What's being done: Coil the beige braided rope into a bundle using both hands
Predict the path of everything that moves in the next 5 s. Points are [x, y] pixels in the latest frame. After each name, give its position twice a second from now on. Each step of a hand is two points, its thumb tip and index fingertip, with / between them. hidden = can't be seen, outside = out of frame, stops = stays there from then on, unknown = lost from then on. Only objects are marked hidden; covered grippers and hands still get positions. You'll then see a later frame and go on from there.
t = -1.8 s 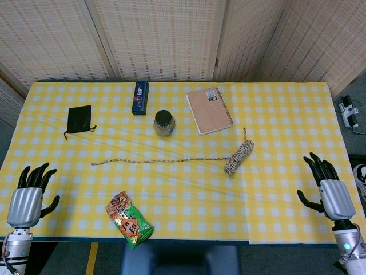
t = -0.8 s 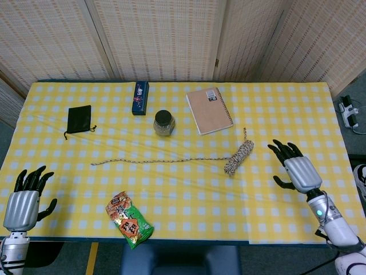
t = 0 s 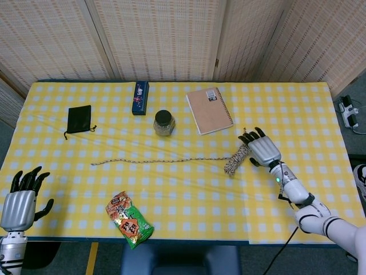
beige braided rope: [217, 159] [218, 159] [217, 158] [215, 157] [215, 155] [218, 154] [217, 154] [217, 155] [218, 155] [217, 156] [207, 161]
left robot hand: [52, 199]/[49, 173] [52, 199]/[49, 173] [53, 199]/[50, 172] [68, 189]/[69, 167] [96, 174]/[100, 158] [108, 164]/[111, 152] [113, 166]/[115, 157] [111, 164]/[112, 158] [110, 164]/[111, 158] [109, 162]/[111, 157] [115, 153]/[117, 149]
right robot hand: [250, 159]/[239, 137] [248, 160]/[240, 147] [248, 161]/[242, 150] [244, 161]/[240, 151] [243, 160]/[239, 149] [246, 158]/[244, 146] [245, 158]/[242, 146] [245, 159]/[242, 148] [245, 160]/[243, 149] [244, 161]/[241, 150] [231, 167]/[227, 155]

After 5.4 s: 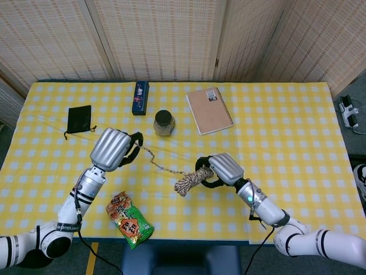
beige braided rope: [186, 176] [166, 182] [159, 186] [162, 164] [180, 148] [199, 137] [201, 141] [187, 157] [174, 171] [168, 171] [177, 149]
left robot hand: [138, 147]/[141, 143] [164, 154]/[167, 150] [168, 159]/[171, 155] [174, 182]/[178, 178] [150, 181]/[154, 177] [122, 172]/[124, 168] [109, 157]/[110, 153] [121, 146]/[123, 142] [150, 146]/[153, 141] [178, 160]/[182, 154] [169, 169]/[172, 164]
right robot hand: [202, 181]/[197, 169] [174, 188]/[170, 176] [167, 192]/[164, 179] [173, 175]/[168, 158] [188, 157]/[188, 140] [204, 145]/[207, 128] [209, 152]/[211, 134] [199, 169]/[196, 148] [187, 181]/[182, 164] [178, 181]/[175, 163] [187, 163]/[184, 144]

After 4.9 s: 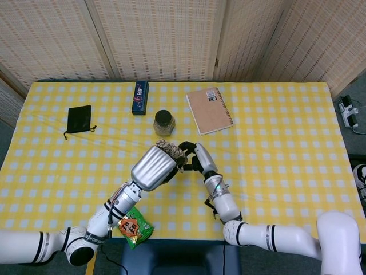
beige braided rope: [172, 152] [196, 138] [204, 137] [195, 146] [180, 166] [169, 176] [163, 172] [162, 160] [162, 147] [167, 141] [179, 140]
left robot hand: [176, 170]/[179, 165] [142, 164]/[145, 161] [119, 158]/[121, 154] [119, 151]/[121, 147] [132, 145]/[135, 141] [150, 147]/[153, 143] [167, 159]/[170, 154] [173, 170]/[176, 164] [170, 176]/[173, 170] [160, 173]/[163, 169] [147, 164]/[150, 158]
right robot hand: [183, 167]/[179, 147] [201, 149]/[203, 132] [209, 146]/[213, 130] [204, 156]/[205, 138] [192, 176]/[188, 159] [181, 184]/[175, 168] [168, 181]/[165, 164] [166, 171]/[163, 152] [169, 162]/[166, 142] [170, 156]/[173, 136] [178, 149]/[184, 134]

